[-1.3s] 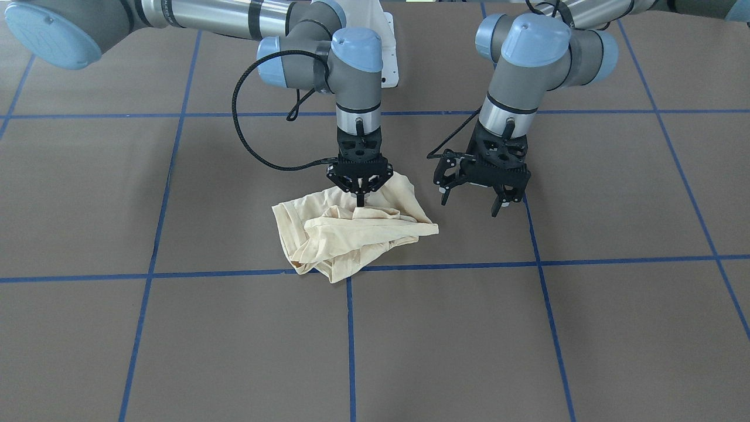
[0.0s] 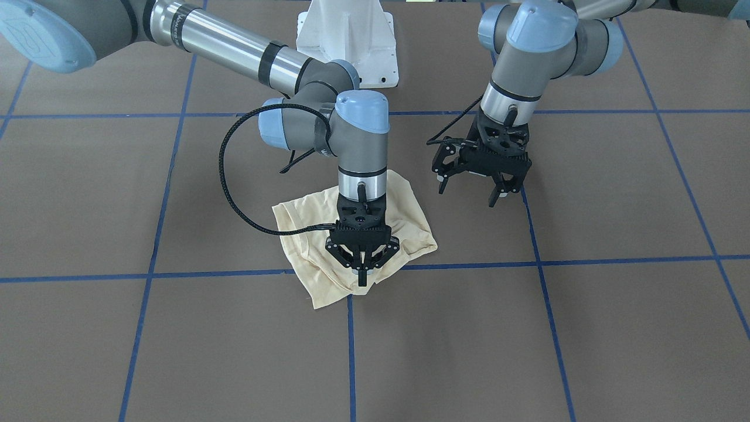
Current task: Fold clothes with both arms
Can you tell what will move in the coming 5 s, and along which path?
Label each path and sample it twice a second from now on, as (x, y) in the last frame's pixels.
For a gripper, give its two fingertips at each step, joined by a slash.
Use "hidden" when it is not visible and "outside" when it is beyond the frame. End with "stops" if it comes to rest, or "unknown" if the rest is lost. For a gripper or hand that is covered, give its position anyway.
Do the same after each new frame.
robot's left gripper: (491, 201)/(445, 189) (533, 179)/(486, 166) (654, 170)/(600, 156) outside outside outside outside outside stops
robot's right gripper: (365, 282)/(363, 282) (315, 239)/(272, 240) (172, 184)/(114, 190) outside outside outside outside stops

